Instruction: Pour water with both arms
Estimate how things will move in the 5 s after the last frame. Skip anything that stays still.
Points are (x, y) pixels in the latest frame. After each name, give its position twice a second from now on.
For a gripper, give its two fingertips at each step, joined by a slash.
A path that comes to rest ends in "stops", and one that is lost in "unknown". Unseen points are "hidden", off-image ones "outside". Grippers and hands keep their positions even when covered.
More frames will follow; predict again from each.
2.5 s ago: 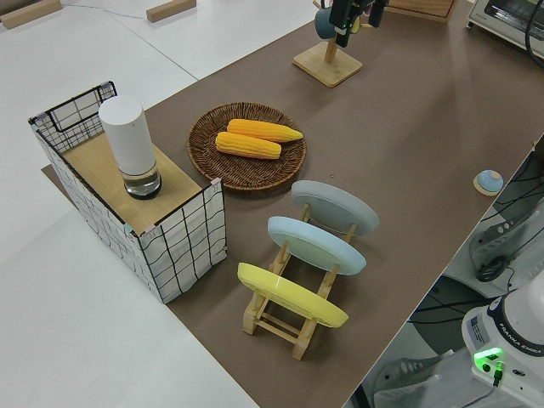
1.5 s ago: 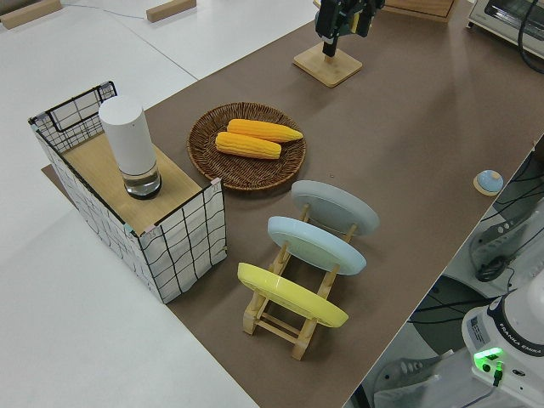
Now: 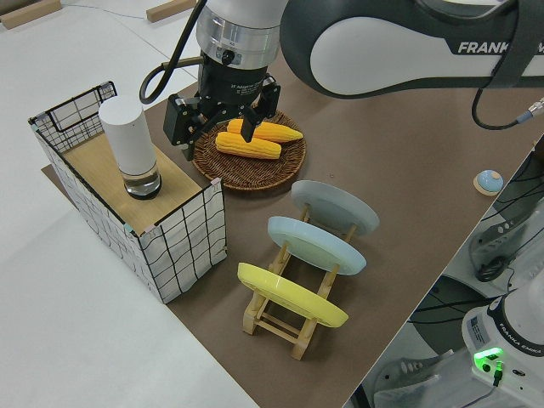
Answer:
clear water bottle with white sleeve: (131, 148) (131, 148) (131, 148) (130, 147) (129, 146) (128, 145) (128, 145) (128, 144) (128, 127) (135, 105) (173, 74)
pink mug: hidden hidden (365, 2) (365, 2) (365, 1) (366, 1) hidden hidden hidden (419, 39) (404, 79)
robot's left gripper: (244, 136)/(190, 154) (200, 152)/(144, 175) (177, 134)/(125, 161) (157, 130)/(108, 157) (152, 127)/(105, 153) (150, 133)/(105, 160) (142, 140)/(112, 158) (141, 139)/(112, 158) (137, 127)/(108, 147) (144, 102)/(114, 124) (171, 60)/(142, 83)
robot's right gripper: outside outside outside/(370, 6) outside outside outside outside outside outside (435, 27)/(434, 28) (429, 66)/(428, 67)

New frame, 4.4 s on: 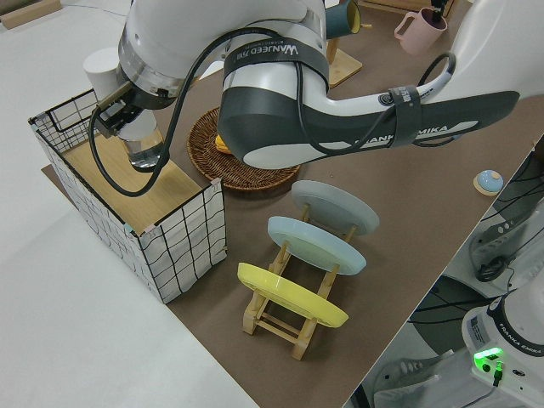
clear water bottle with white sleeve: (128, 111) (165, 80) (205, 54) (257, 61) (310, 67) (343, 73) (369, 79) (395, 85) (404, 93) (412, 102) (419, 110)
pink mug: (422, 31) (407, 71) (393, 107) (386, 116) (379, 126) stops
robot's left gripper: (142, 107)/(112, 129) (161, 71)/(131, 93) (217, 51)/(193, 73) (275, 48)/(257, 68) (315, 59)/(301, 77) (346, 77)/(332, 93) (370, 86)/(358, 101) (398, 84)/(385, 98) (416, 90)/(402, 103) (422, 101)/(407, 114) (422, 110)/(408, 123)
robot's right gripper: (435, 19)/(434, 19) (431, 59)/(430, 59) (413, 99)/(411, 99) (401, 118)/(400, 118) (406, 113)/(391, 114) (420, 81)/(396, 81) (451, 14)/(427, 13) outside outside outside outside

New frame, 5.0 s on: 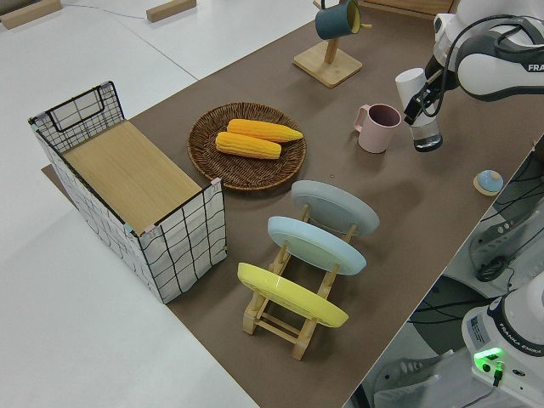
clear water bottle with white sleeve: (419, 110) (418, 114) (417, 118) (416, 121) stops
robot's left gripper: (422, 110)/(408, 123) (422, 119)/(409, 131) (420, 116)/(407, 127) (419, 120)/(406, 131) (419, 125)/(406, 136) (421, 124)/(408, 134) (421, 126)/(407, 136) stops

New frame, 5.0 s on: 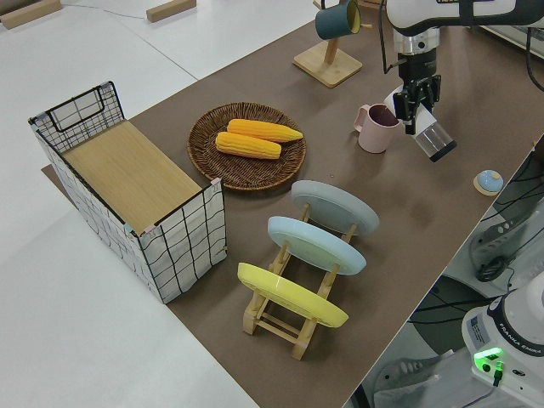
clear water bottle with white sleeve: (419, 123) (417, 124) (414, 126) (400, 118) (341, 74) (280, 32) (212, 30) (154, 62) (123, 94) (114, 116) (116, 131)
robot's left gripper: (425, 125)/(411, 134) (428, 121)/(414, 130) (423, 131)/(410, 142) (410, 126)/(398, 137) (346, 89)/(336, 106) (283, 25)/(269, 43) (218, 19)/(196, 37) (163, 58)/(135, 79) (136, 91)/(104, 111) (124, 116)/(92, 134) (130, 131)/(101, 150)

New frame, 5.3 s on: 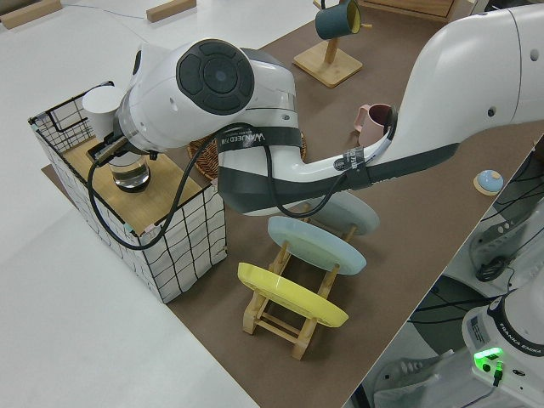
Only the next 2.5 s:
robot's left gripper: (130, 134)/(102, 154) (136, 131)/(95, 158) (147, 141)/(104, 173) (173, 146)/(129, 180) (208, 129)/(164, 166) (258, 93)/(220, 123)

